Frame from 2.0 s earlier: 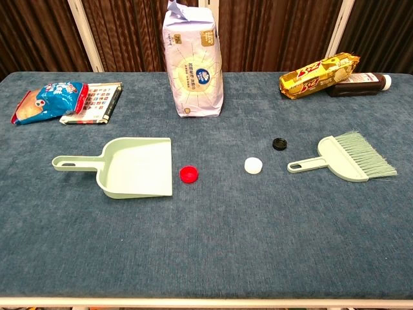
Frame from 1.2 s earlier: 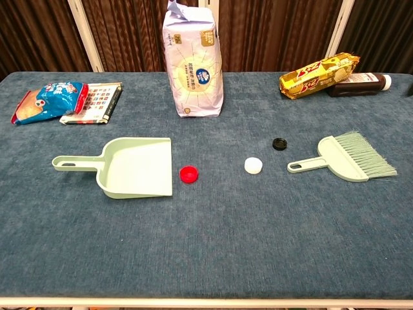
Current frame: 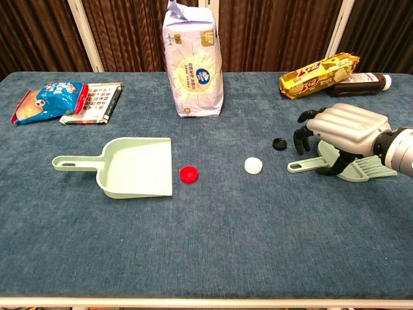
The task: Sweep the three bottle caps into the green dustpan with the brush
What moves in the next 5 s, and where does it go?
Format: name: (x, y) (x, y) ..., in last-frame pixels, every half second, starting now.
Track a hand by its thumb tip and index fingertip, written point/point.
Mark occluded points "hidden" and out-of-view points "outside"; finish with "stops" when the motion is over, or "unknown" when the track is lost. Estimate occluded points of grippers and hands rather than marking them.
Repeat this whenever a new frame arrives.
green dustpan: (129, 167) (129, 167) (129, 167) (129, 167) (132, 166) (141, 164) (146, 163) (146, 163) (146, 163) (146, 163) (131, 161)
green hand brush: (348, 158) (347, 158) (353, 145) (370, 114) (389, 83) (396, 80) (398, 85) (400, 88) (401, 91) (399, 96) (354, 119)
red bottle cap: (188, 174) (188, 174) (188, 174) (188, 174) (189, 174) (194, 172) (199, 170) stops
left robot hand: outside outside outside outside (25, 144)/(41, 120) (64, 165)/(83, 140) (74, 167)/(91, 142) (88, 176)/(103, 153) (92, 176)/(105, 157) (95, 171)/(105, 154) (79, 163)/(92, 148)
right robot hand: (316, 170)/(301, 154) (311, 168)/(299, 159) (317, 155)/(305, 145) (336, 120)/(324, 108) (358, 88)/(345, 75) (366, 84)/(354, 72) (368, 91)/(357, 78) (371, 95)/(359, 82) (373, 98)/(361, 85) (370, 101)/(358, 88) (325, 112)/(314, 99)

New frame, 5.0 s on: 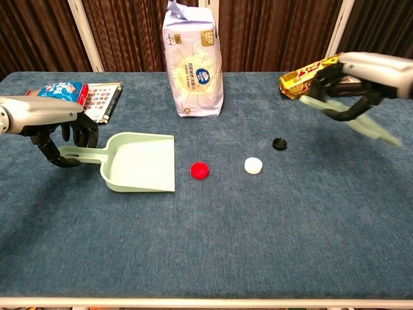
green dustpan: (131, 161) (134, 161) (139, 163) (145, 166) (148, 168) (156, 170) (152, 172) (147, 172) (155, 174) (160, 174) (154, 170)
green hand brush: (354, 119) (288, 127) (241, 135) (199, 139) (193, 130) (190, 149) (171, 149) (183, 146) (164, 156) (149, 148) (245, 123)
red bottle cap: (199, 170) (199, 170) (199, 170) (199, 170) (191, 176) (192, 175) (174, 187) (168, 188) (167, 192) (159, 193) (150, 189)
white bottle cap: (253, 165) (253, 165) (247, 167) (220, 176) (208, 181) (208, 183) (202, 185) (198, 185) (185, 190) (177, 194) (171, 191)
black bottle cap: (279, 144) (277, 145) (253, 150) (212, 162) (200, 165) (200, 166) (185, 176) (179, 176) (177, 178) (171, 177) (166, 173)
left robot hand: (79, 163)/(92, 148) (83, 161)/(96, 147) (89, 163)/(101, 150) (94, 167)/(106, 152) (98, 168)/(110, 154) (105, 172)/(117, 157) (101, 169)/(114, 154) (98, 167)/(111, 154) (105, 171)/(118, 156) (110, 167)/(122, 153) (102, 160)/(124, 143)
right robot hand: (325, 112)/(314, 99) (262, 117)/(254, 104) (218, 122)/(211, 109) (176, 125)/(170, 110) (169, 113)/(162, 98) (166, 131)/(161, 117) (144, 130)/(137, 114) (159, 130)/(152, 113) (137, 139)/(129, 122) (122, 131)/(115, 113) (219, 116)/(210, 101)

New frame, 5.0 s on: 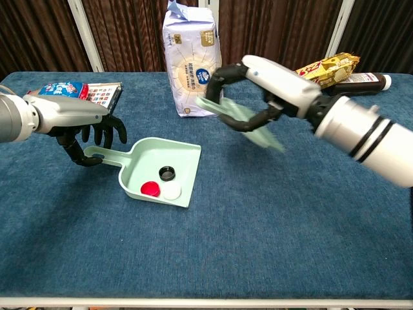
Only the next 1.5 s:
green hand brush: (245, 123) (319, 148) stops
left robot hand: (102, 160)/(124, 143) (84, 137)/(106, 105) outside outside
right robot hand: (219, 116)/(210, 101) (296, 154)/(273, 139) (391, 119)/(371, 81) outside

